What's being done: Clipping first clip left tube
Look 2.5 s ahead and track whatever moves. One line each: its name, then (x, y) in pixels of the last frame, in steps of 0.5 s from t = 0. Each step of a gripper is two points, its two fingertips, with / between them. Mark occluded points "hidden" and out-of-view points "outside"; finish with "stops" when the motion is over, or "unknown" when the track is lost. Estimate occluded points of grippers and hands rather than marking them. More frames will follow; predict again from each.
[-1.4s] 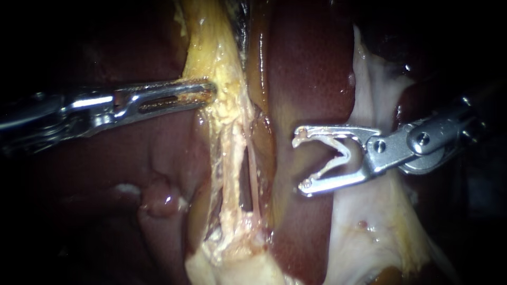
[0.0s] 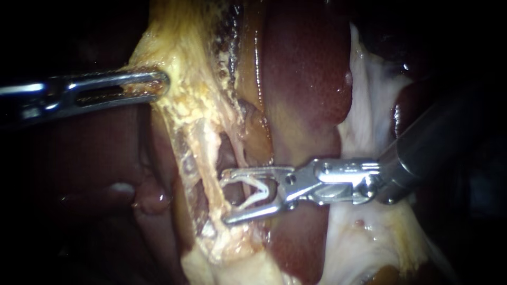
white surgical clip: (247, 192) (230, 213) (220, 222) (216, 225) (214, 227) (212, 224)
right gripper: (222, 174)/(224, 221) (209, 197)/(214, 243) (196, 208)/(203, 253) (189, 214)/(199, 257) (186, 223)/(194, 249) (185, 226)/(189, 237)

